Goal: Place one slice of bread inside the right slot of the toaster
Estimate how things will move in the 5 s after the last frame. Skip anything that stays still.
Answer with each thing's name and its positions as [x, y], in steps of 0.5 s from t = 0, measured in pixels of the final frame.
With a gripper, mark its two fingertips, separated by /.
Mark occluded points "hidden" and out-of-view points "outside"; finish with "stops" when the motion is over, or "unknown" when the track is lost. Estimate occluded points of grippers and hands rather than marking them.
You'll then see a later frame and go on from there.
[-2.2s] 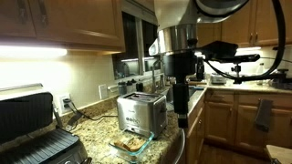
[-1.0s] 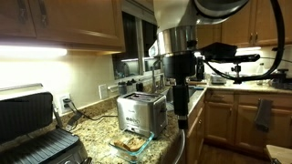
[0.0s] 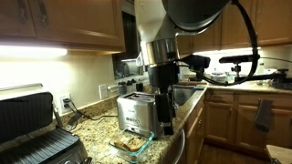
gripper: [172, 117]/[169, 133] [161, 118]/[157, 134] [150, 123]/[143, 141] [140, 128]/[131, 145] [136, 130]/[126, 146] [134, 132]/[124, 148] [133, 134]/[123, 150] [132, 135]/[122, 150] [131, 134]/[120, 149] [130, 134]/[118, 149] [129, 136]/[117, 151]

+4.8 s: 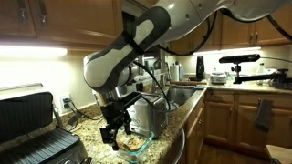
slice of brown bread: [126, 143] [126, 143] [126, 143] [125, 144] [124, 144] [121, 141] [119, 136] [121, 127] [126, 116] [132, 104] [137, 97]
gripper: [129, 135]/[117, 150] [128, 136]/[117, 151] [126, 140]/[118, 149] [124, 142]/[122, 144] [123, 141]/[122, 143] [119, 135]/[118, 137] [117, 128]/[115, 130] [119, 120]/[117, 122] [125, 106]/[123, 108] [131, 97]/[129, 98] [136, 90]/[134, 92]

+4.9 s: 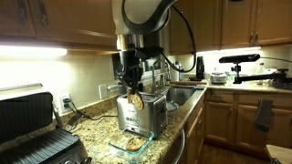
slice of brown bread: [136, 99] [139, 93] [143, 89] [147, 85] [150, 84] [152, 83] [153, 81] [153, 79] [151, 82] [150, 85] [150, 87]
gripper: [135, 92]/[133, 94] [139, 86]/[137, 87] [143, 82]/[141, 83] [147, 78]/[145, 79] [151, 76]/[149, 77] [153, 76]/[151, 76] [155, 75]/[154, 75] [154, 72]/[152, 73] [150, 74]/[149, 75] [150, 78]/[148, 79] [151, 80]/[149, 81]

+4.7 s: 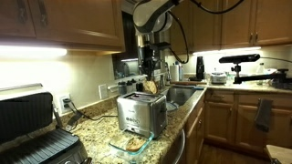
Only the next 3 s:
gripper: [150, 80]/[149, 81] [150, 81]/[149, 82] [149, 81]/[148, 82] [148, 82]/[147, 82] [149, 83]/[147, 84] [149, 84]/[147, 85] [151, 81]/[144, 86]

